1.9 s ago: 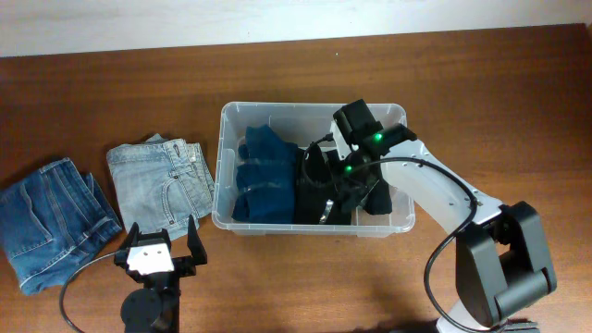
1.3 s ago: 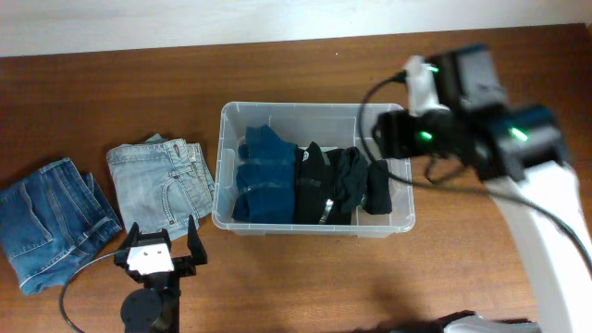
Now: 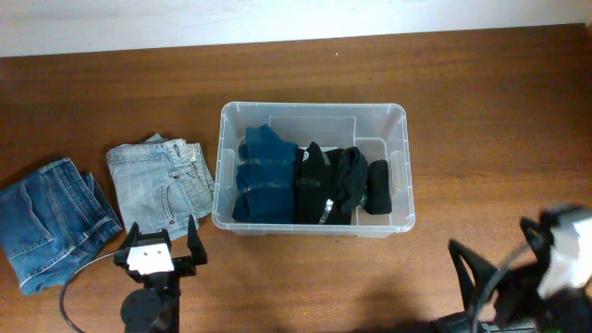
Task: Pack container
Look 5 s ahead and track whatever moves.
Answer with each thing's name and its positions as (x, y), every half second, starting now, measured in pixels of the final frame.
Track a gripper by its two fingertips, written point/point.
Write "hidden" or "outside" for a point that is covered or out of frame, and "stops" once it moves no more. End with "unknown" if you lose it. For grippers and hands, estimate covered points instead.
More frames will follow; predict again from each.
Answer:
robot's left gripper: (138, 223)/(189, 216) (138, 223)/(189, 216) (138, 223)/(189, 216) (138, 223)/(189, 216) (138, 223)/(189, 216) (138, 223)/(189, 216) (138, 215)/(192, 213) (123, 212)/(186, 216) (117, 250)/(163, 219) (123, 241)/(163, 207) (108, 248)/(142, 210)
robot's right gripper: (432, 244)/(498, 230) (431, 231)/(492, 225) (409, 194)/(461, 189) (405, 199)/(453, 197) stops

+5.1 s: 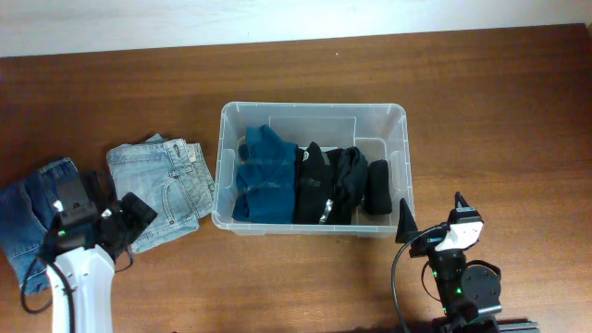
light blue folded jeans: (161, 188) (161, 188) (161, 188) (161, 188) (162, 190) (165, 192) (156, 180) (143, 161) (203, 102) (305, 118) (348, 131)
robot's left gripper: (108, 249)/(142, 212) (121, 244)/(152, 209) (129, 245)/(158, 211) (130, 236)/(157, 204) (145, 222)/(154, 212) (150, 224)/(156, 216) (134, 197)/(141, 190) (125, 175)/(133, 167) (180, 113)/(187, 110) (287, 125)/(295, 122) (334, 130)/(342, 125)

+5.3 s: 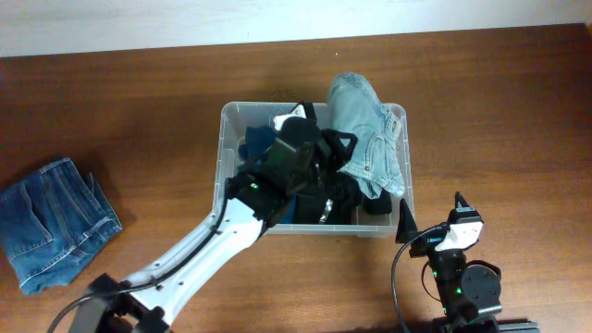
light blue folded jeans: (365, 138) (366, 150) (363, 161) (351, 172) (345, 177) stops
dark blue folded jeans: (55, 225) (55, 225) (55, 225) (55, 225) (55, 225) (55, 225) (55, 225) (55, 225) (55, 225) (56, 222) (60, 214)
robot's left gripper: (349, 144)/(357, 138) (343, 164)/(351, 158) (341, 184)/(350, 178) (316, 194)/(356, 175) (315, 135)/(343, 134) (332, 164)/(332, 164) (332, 158)/(332, 158) (169, 125)/(169, 125) (31, 190)/(31, 190) (6, 260)/(6, 260) (45, 249)/(45, 249)

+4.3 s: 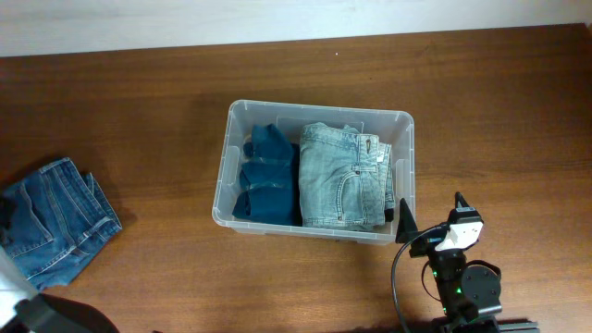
dark blue folded jeans: (55, 225) (58, 217) (62, 209) (72, 202) (78, 199) (77, 199) (76, 198) (71, 191) (71, 193) (113, 171) (154, 138)
robot's left gripper: outside (32, 254)/(32, 254) (58, 239)/(58, 239) (91, 196)/(91, 196) (70, 216)/(76, 206) (51, 258)/(77, 217) (64, 257)/(89, 218) (80, 228)/(86, 217) (83, 231)/(89, 219) (85, 195)/(92, 184) (135, 108)/(137, 107)

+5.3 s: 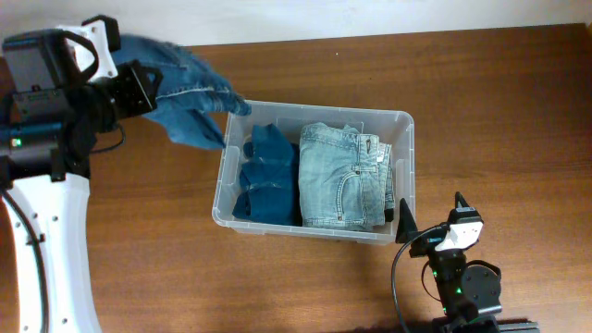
dark blue folded jeans: (179, 90) (265, 77) (354, 128) (342, 160) (317, 173) (302, 170) (294, 170) (289, 169) stops
robot's left gripper: (156, 72)/(160, 71) (251, 52)/(256, 53) (354, 111)/(358, 112) (336, 150)/(341, 152) (283, 167)/(289, 168) (258, 171)/(263, 172) (241, 171)/(246, 172) (209, 163)/(248, 169) (248, 153)/(249, 153) (260, 190)/(260, 190) (268, 194)/(268, 194)

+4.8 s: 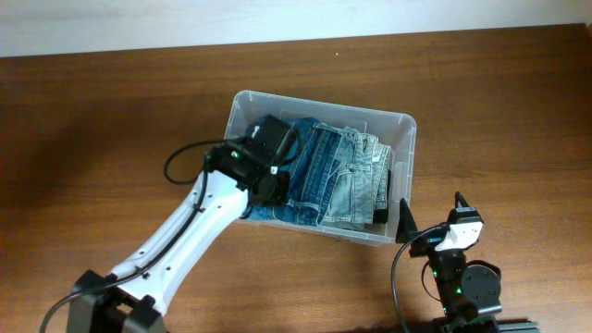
robot's left gripper: (267, 192)/(267, 192) (267, 195)/(267, 195) (280, 178)/(280, 178) (305, 199)/(305, 199) (308, 207)/(308, 207) (280, 165)/(280, 165) (240, 174)/(240, 174) (239, 189)/(239, 189) (253, 164)/(253, 164) (281, 130)/(281, 130) (305, 145)/(305, 145)

